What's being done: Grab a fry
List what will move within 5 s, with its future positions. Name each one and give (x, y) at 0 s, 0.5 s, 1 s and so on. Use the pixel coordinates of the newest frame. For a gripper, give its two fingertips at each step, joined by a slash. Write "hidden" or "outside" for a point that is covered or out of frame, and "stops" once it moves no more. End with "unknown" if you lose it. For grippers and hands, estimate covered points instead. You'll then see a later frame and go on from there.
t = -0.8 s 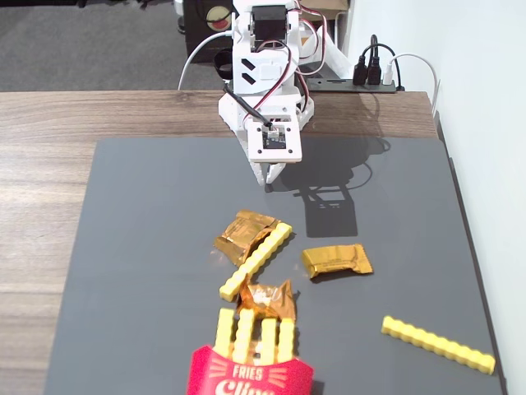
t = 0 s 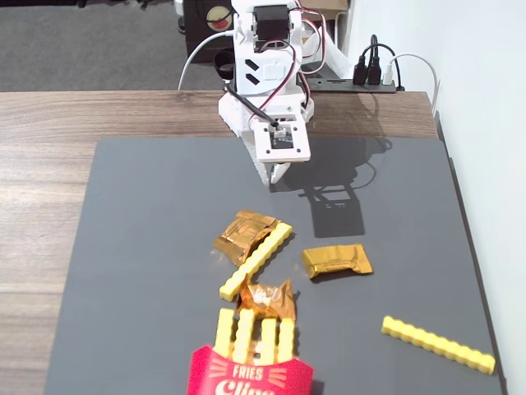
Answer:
yellow crinkle-cut toy fry: (438, 345) (438, 345) (438, 345) (438, 345) (438, 345) (438, 345) (438, 345) (438, 345) (438, 346) (430, 361) (418, 362)
gripper: (267, 182)/(268, 182) (267, 172)/(268, 172) (268, 170)/(269, 170) (272, 199)/(273, 199) (302, 258)/(303, 258) (335, 313)/(355, 301) (371, 337)/(397, 318) (381, 348)/(407, 330) (388, 350)/(410, 335) (390, 349)/(397, 344) (388, 345)/(393, 342)

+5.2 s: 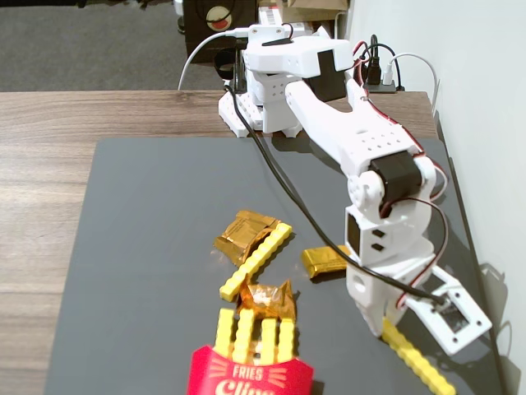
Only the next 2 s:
yellow crinkle-cut toy fry: (414, 356) (383, 324) (356, 258) (310, 197) (304, 185)
gripper: (382, 337)/(387, 333) (363, 290)/(370, 288) (345, 217)/(352, 216) (303, 156)/(310, 156) (294, 143)/(301, 143)

